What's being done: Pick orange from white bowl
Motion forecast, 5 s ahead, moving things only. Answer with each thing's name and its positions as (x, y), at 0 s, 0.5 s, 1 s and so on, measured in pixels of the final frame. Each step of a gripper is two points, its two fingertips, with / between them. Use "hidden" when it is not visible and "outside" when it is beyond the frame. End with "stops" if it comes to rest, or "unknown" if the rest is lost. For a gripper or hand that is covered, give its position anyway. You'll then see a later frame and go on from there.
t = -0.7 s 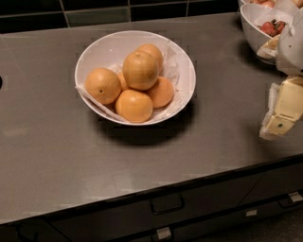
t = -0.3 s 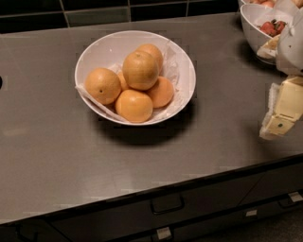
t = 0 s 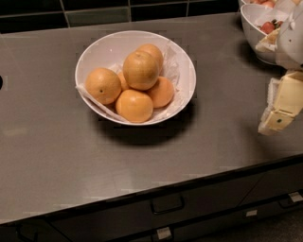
robot gripper: (257, 48)/(263, 131) (234, 31)/(246, 116) (214, 25)/(233, 111) (196, 25)/(222, 111) (182, 22)/(212, 107) (166, 14)/(200, 96) (148, 16)/(184, 88) (135, 27)/(171, 91) (131, 33)/(164, 90) (131, 36)/(161, 90) (131, 39)/(160, 90)

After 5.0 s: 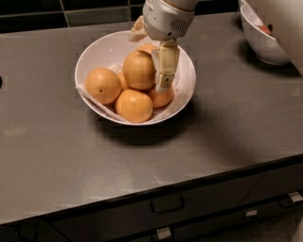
robot gripper: (131, 39)/(160, 90) (130, 42)/(157, 89) (129, 45)/(155, 89) (128, 47)/(152, 88) (127, 50)/(150, 89) (126, 52)/(149, 89) (126, 56)/(148, 90) (127, 60)/(146, 91) (127, 61)/(144, 90) stops

